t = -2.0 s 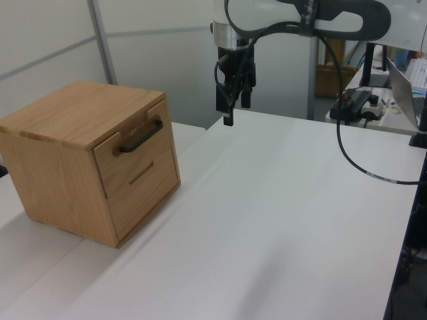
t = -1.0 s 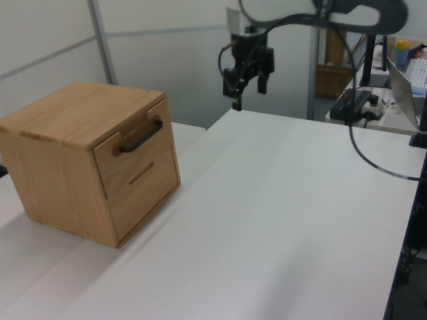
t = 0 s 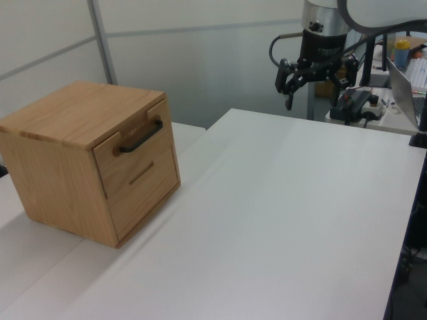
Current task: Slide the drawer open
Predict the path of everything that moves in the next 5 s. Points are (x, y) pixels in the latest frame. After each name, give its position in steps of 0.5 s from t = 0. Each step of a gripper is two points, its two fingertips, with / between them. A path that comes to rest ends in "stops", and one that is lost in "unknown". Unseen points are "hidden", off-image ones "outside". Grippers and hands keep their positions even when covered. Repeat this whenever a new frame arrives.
wooden drawer with black handle: (102, 141) (102, 141) (102, 141) (102, 141) (102, 141) (102, 141) (103, 141) (106, 142) (114, 144) (134, 149) (150, 153)
gripper: (330, 104)/(289, 107) (298, 127)/(262, 114) (241, 133)/(213, 111) (191, 137)/(166, 113) (170, 142)/(148, 118) (165, 147)/(143, 125) (158, 143)/(147, 133) (155, 139)/(150, 135) (165, 140)/(161, 137) (197, 148)/(191, 146) (217, 148)/(212, 146)

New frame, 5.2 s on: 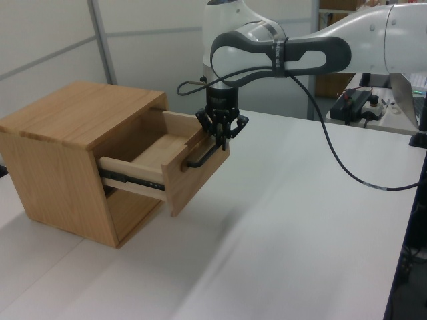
wooden drawer with black handle: (155, 154) (164, 156) (168, 157) stops
gripper: (225, 149)/(219, 147) (236, 148)/(231, 147) (239, 144)/(234, 143) (237, 115)/(231, 114) (250, 92)/(223, 87) (265, 85)/(227, 86) (266, 99)/(238, 113) (265, 107)/(245, 127) (269, 109)/(250, 127) (270, 108)/(251, 125) (267, 111)/(248, 126)

